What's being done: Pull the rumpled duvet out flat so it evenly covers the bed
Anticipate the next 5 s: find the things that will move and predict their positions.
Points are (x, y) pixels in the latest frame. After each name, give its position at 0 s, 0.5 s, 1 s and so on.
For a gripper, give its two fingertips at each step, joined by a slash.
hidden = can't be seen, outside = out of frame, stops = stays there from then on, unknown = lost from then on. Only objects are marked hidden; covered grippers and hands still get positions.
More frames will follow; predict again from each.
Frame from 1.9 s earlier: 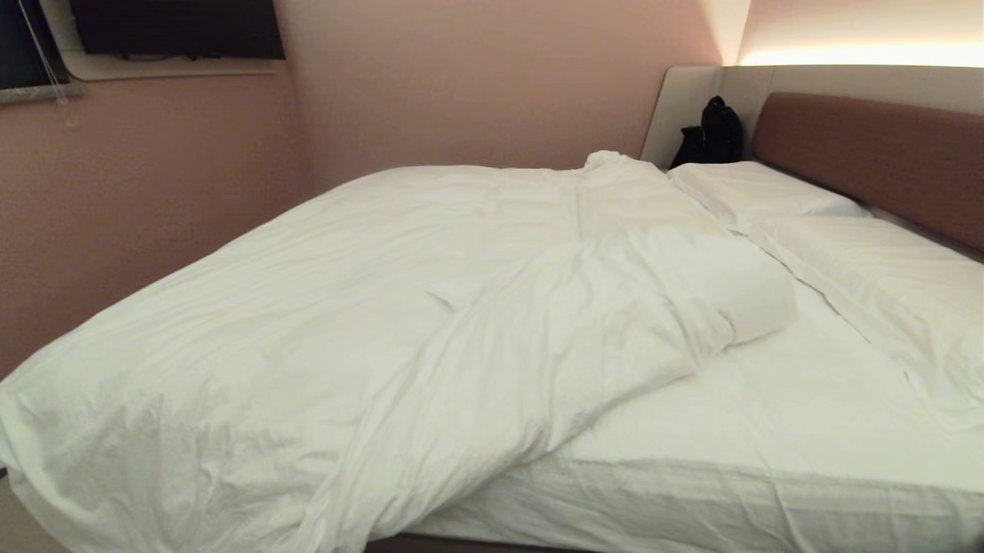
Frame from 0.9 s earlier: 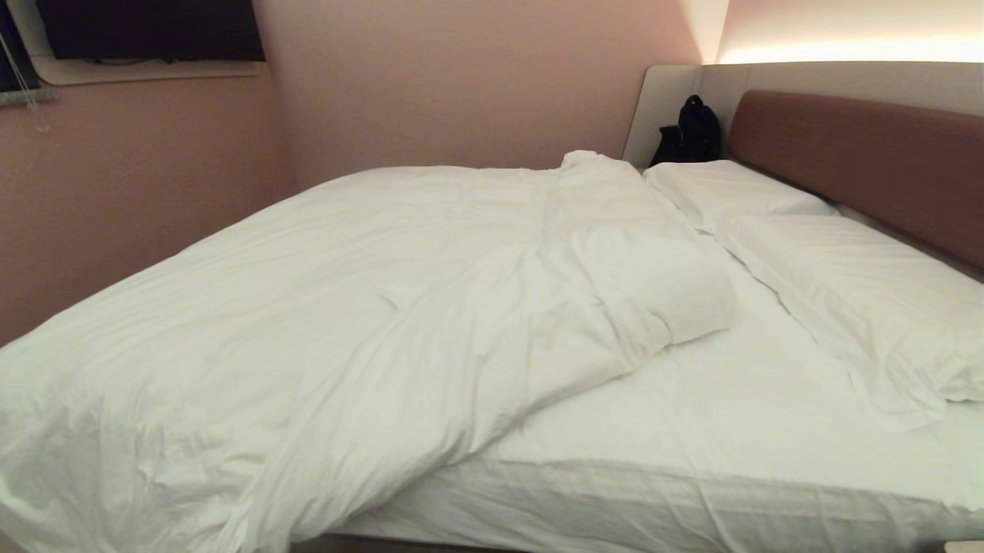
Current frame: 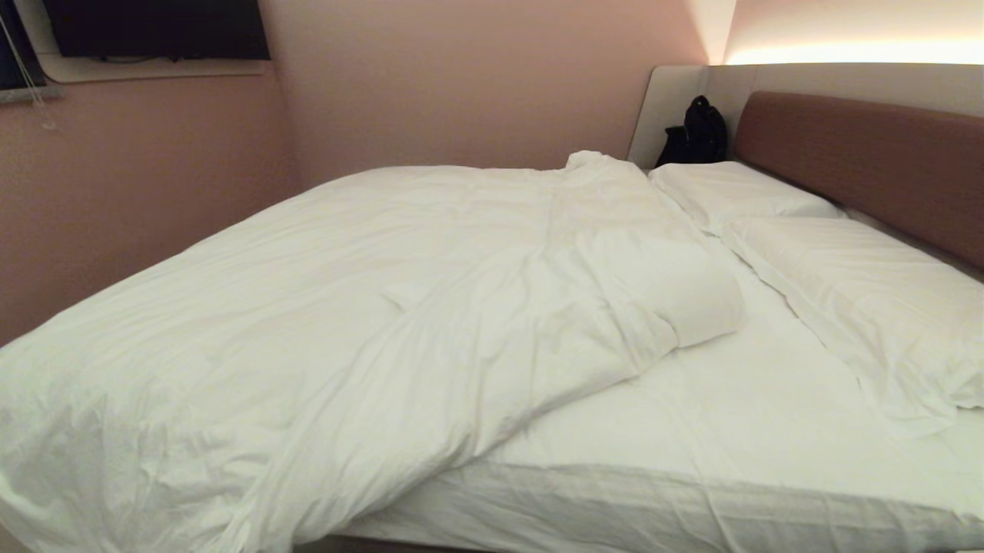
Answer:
robot's right gripper: outside outside outside outside outside outside (842, 312)/(842, 312) (712, 264)/(712, 265) (664, 276)/(665, 277) (631, 289)/(631, 289) (613, 302)/(616, 302)

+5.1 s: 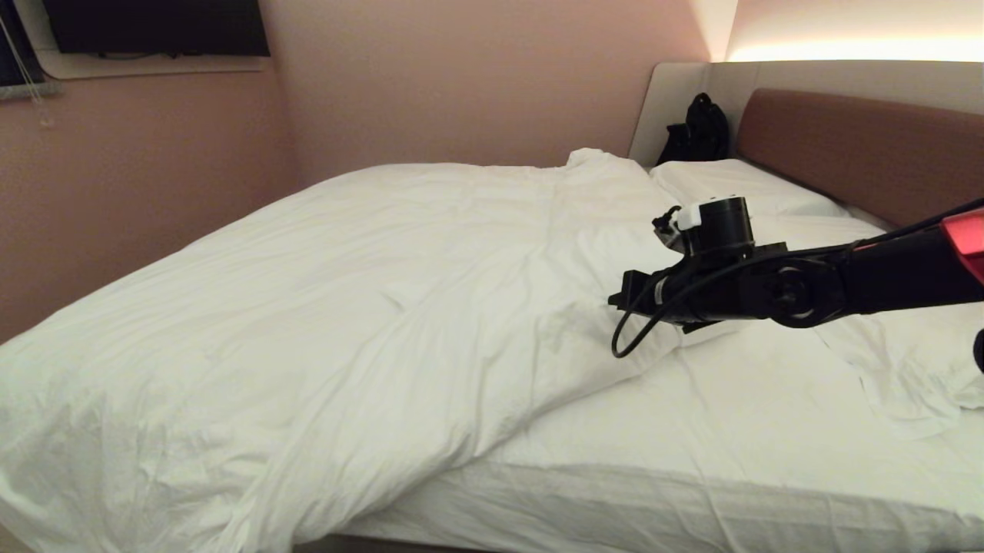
white duvet: (354, 335) (354, 335) (354, 335) (354, 335) (354, 335) (356, 336) (357, 337) (362, 339) (372, 346) stops
robot's right gripper: (610, 302)/(617, 304) (583, 303)/(618, 311) (560, 321)/(605, 328) (551, 346)/(597, 350) (546, 357)/(592, 360) (557, 366)/(586, 368) (574, 360)/(580, 360) (604, 367)/(605, 367) (637, 407)/(638, 407) (647, 426)/(656, 426) (627, 400)/(668, 402)

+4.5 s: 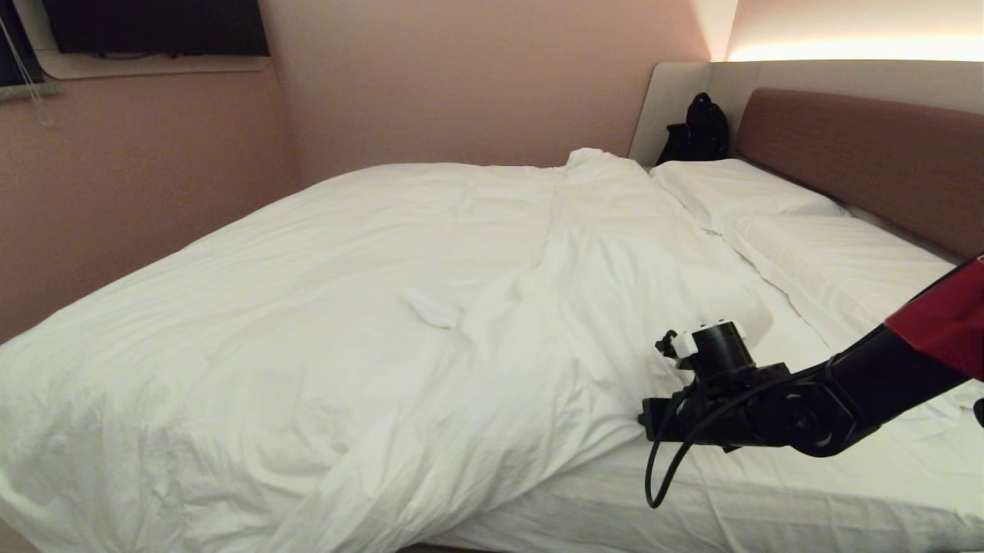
robot's right gripper: (644, 423)/(657, 424) (627, 396)/(669, 398) (611, 291)/(664, 298) (606, 280)/(636, 284) (607, 260)/(607, 260) (598, 271)/(598, 271) (577, 274)/(607, 274) (565, 287)/(610, 279) (562, 319)/(609, 307) (564, 335)/(609, 323) (564, 335)/(610, 323)

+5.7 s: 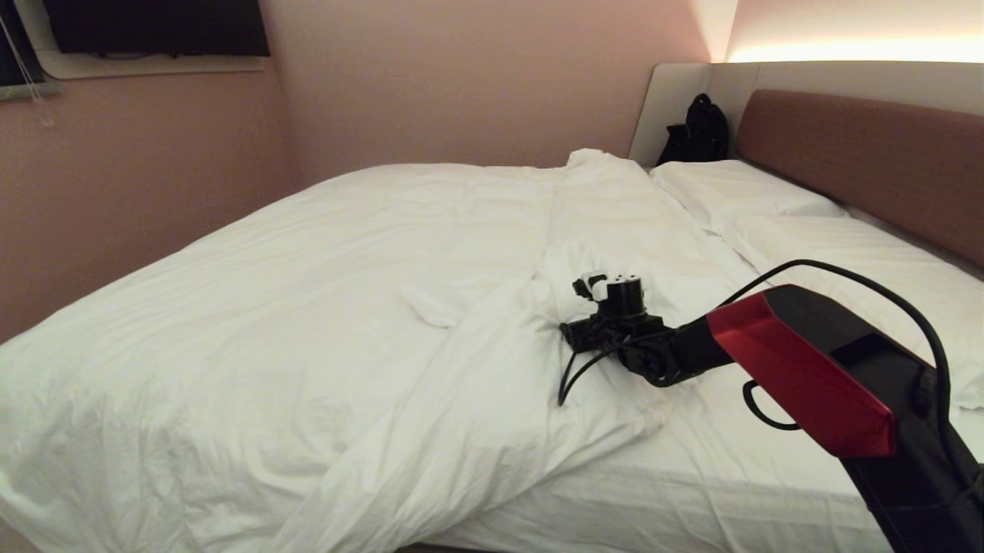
white duvet: (378, 349) (378, 349) (379, 349) (379, 349) (380, 349) (387, 352) (404, 360) (414, 366) stops
robot's right gripper: (568, 329)/(608, 318) (589, 321)/(589, 321) (593, 315)/(593, 315) (612, 307)/(613, 307) (647, 307)/(648, 307) (682, 337)/(683, 337) (710, 411)/(711, 410) (704, 420)/(725, 414) (702, 401)/(757, 389) (719, 319)/(784, 310) (719, 238)/(719, 238)

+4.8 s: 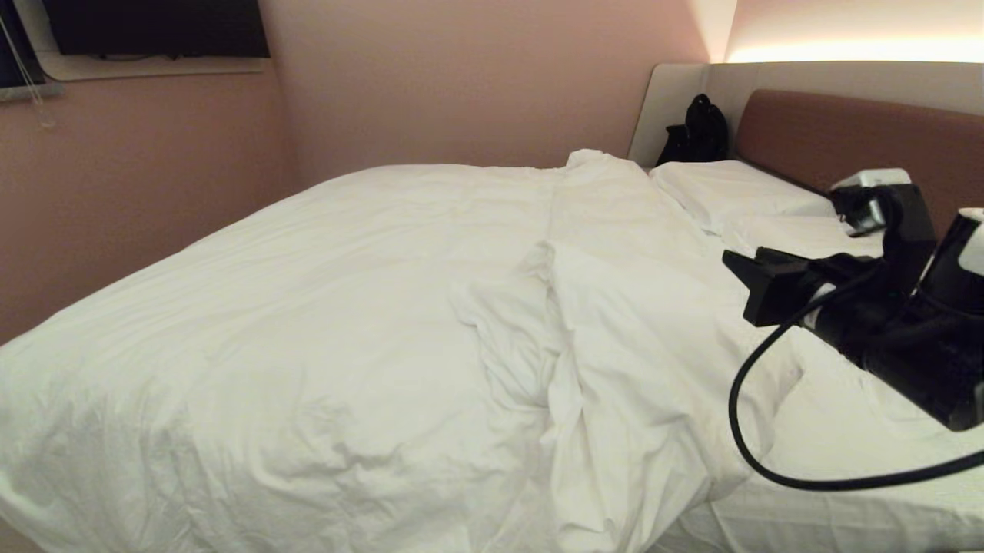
robot's right gripper: (726, 259)/(753, 256) (685, 222)/(686, 222) (650, 220)/(651, 220) (636, 173)/(636, 173) (606, 203)/(606, 203) (582, 254)/(582, 254) (567, 270)/(576, 268) (543, 290)/(583, 276) (537, 303)/(589, 278) (544, 306)/(599, 278) (553, 306)/(607, 277)

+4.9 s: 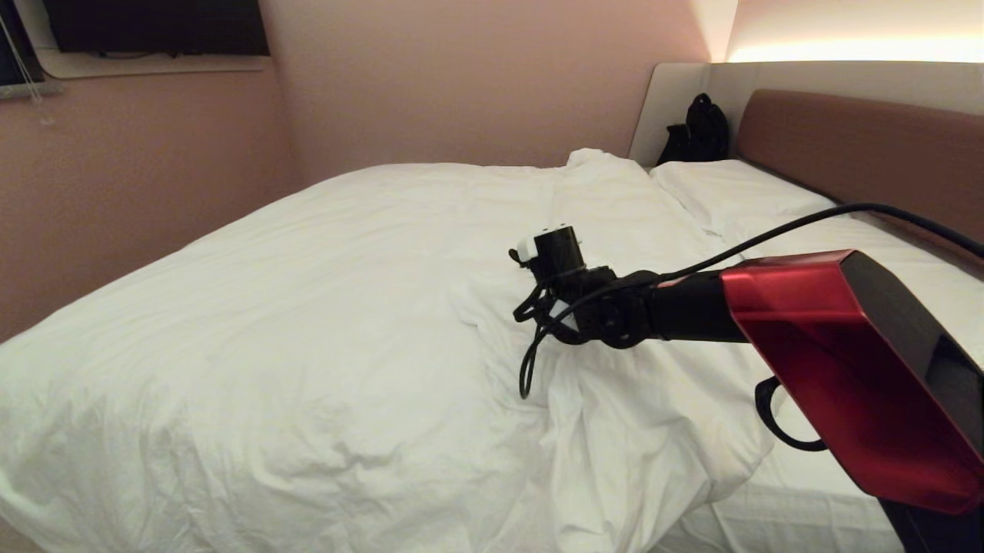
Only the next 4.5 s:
white duvet: (418, 367) (418, 367) (418, 367) (418, 367) (420, 367) (424, 368) (432, 371) (441, 374) (451, 376) (458, 379)
robot's right gripper: (550, 306)/(605, 277) (564, 305)/(620, 276) (578, 296)/(609, 281) (593, 288)/(594, 287) (605, 286)/(606, 286) (635, 285)/(636, 284) (692, 313)/(694, 312) (777, 357)/(779, 356) (814, 400)/(816, 399) (867, 454)/(869, 454)

